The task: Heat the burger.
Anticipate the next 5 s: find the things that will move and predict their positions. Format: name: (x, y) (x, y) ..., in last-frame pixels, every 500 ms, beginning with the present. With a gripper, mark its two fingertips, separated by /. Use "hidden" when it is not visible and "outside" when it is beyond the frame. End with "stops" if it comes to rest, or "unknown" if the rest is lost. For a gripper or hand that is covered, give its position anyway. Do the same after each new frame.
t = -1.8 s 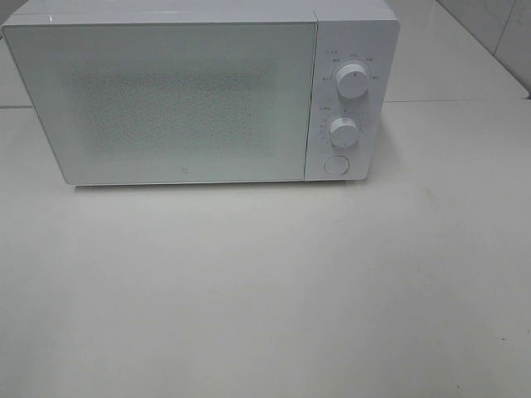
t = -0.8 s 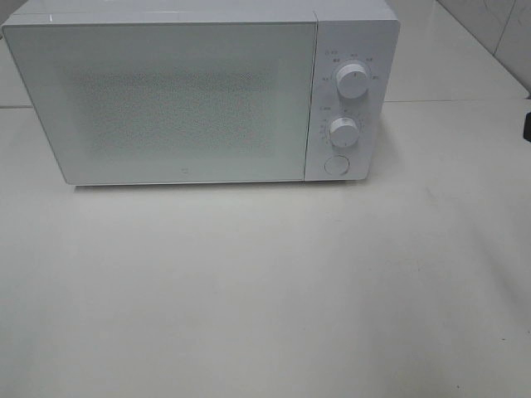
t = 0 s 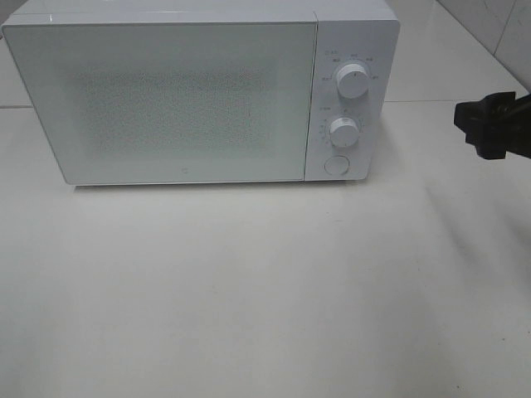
black robot gripper: (498, 96)/(529, 99) (496, 156)/(529, 159) (433, 179)/(503, 178) (381, 195)/(478, 190) (373, 182)/(458, 187) (387, 180)/(426, 210) (383, 182)/(404, 201) (378, 184)/(383, 193) (363, 180)/(364, 186) (346, 174)/(347, 179) (341, 167)/(342, 172)

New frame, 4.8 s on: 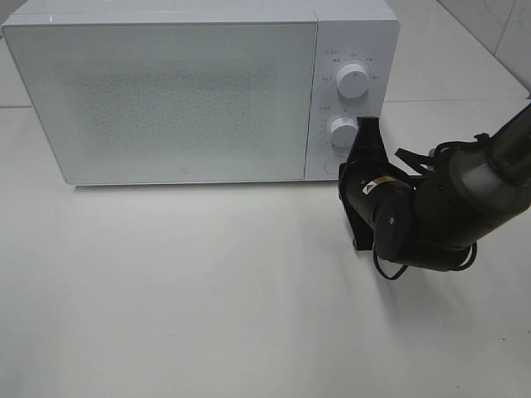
white microwave door: (171, 103) (171, 103) (171, 103) (171, 104) (164, 118) (125, 166) (72, 199) (51, 212) stops
black robot gripper: (343, 168)/(344, 173) (339, 166)/(340, 171) (336, 164)/(337, 169) (334, 162)/(335, 167) (333, 162)/(334, 167) (332, 161)/(333, 166) (334, 161)/(335, 166) (337, 168)/(338, 173) (334, 182)/(341, 185) (331, 188)/(352, 186) (343, 193)/(371, 173)

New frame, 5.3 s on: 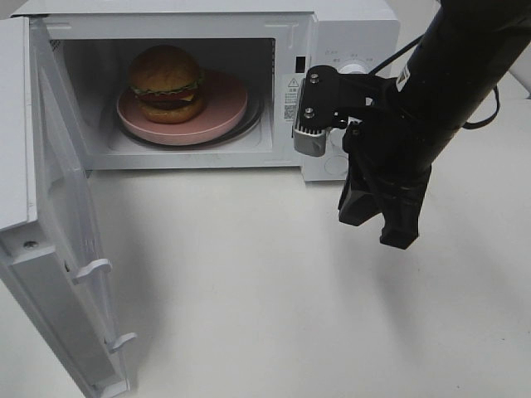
pink plate: (183, 108) (183, 108) (183, 108) (183, 108) (183, 108) (183, 108) (184, 109) (186, 110) (188, 111) (194, 110) (198, 115)
burger: (167, 85) (167, 85) (167, 85) (167, 85) (167, 85) (167, 85) (170, 85) (174, 85) (178, 85) (187, 84) (194, 89)
black robot gripper: (353, 197)/(369, 166) (344, 178)/(348, 141) (303, 172)/(297, 129) (253, 164)/(247, 120) (220, 149)/(216, 109) (207, 146)/(204, 111) (208, 143)/(205, 116) (208, 140)/(206, 122) (208, 137)/(207, 127) (212, 136)/(211, 127) (215, 142)/(214, 132)

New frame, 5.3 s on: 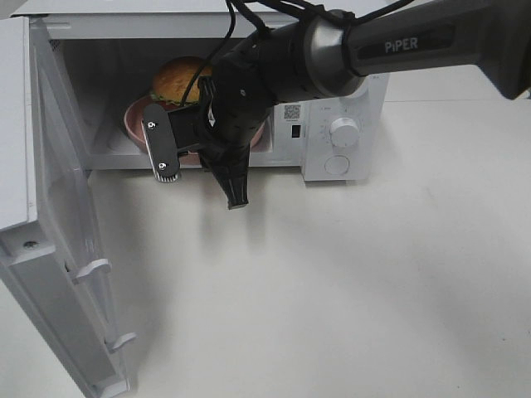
pink plate: (195, 124) (207, 131) (220, 139) (234, 146) (257, 149) (279, 152) (321, 162) (393, 178) (460, 191) (505, 193) (529, 196)
burger: (190, 99) (202, 102) (215, 105) (230, 107) (255, 107) (280, 107) (318, 113) (382, 125) (455, 138) (502, 147) (529, 152)
black robot gripper: (215, 152)/(213, 142) (234, 165)/(231, 154) (252, 178)/(249, 167) (273, 191)/(269, 179) (301, 203)/(297, 190) (329, 214)/(324, 201) (367, 237)/(358, 222) (434, 266)/(426, 247) (486, 279)/(481, 257) outside outside

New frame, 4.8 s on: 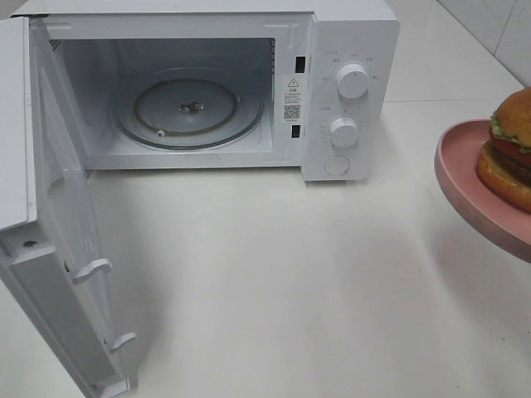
pink plate: (529, 195) (529, 197) (529, 202) (529, 211) (529, 228) (529, 249) (529, 267) (529, 283) (529, 295) (529, 298) (529, 300)
black robot gripper: outside outside (529, 245)/(529, 227) (529, 243)/(529, 227) (529, 249)/(529, 232) (529, 260)/(529, 243) (525, 270)/(529, 254) (513, 282)/(522, 267) (498, 290)/(514, 275) (475, 277)/(519, 259) (452, 264)/(523, 242)

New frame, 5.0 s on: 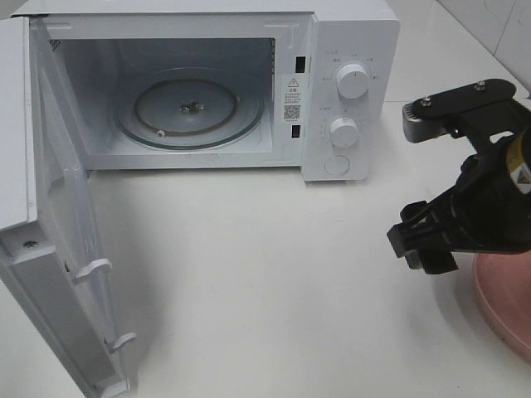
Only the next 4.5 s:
black robot gripper: (452, 264)/(523, 242) (517, 277)/(529, 258) outside outside outside outside outside outside outside outside

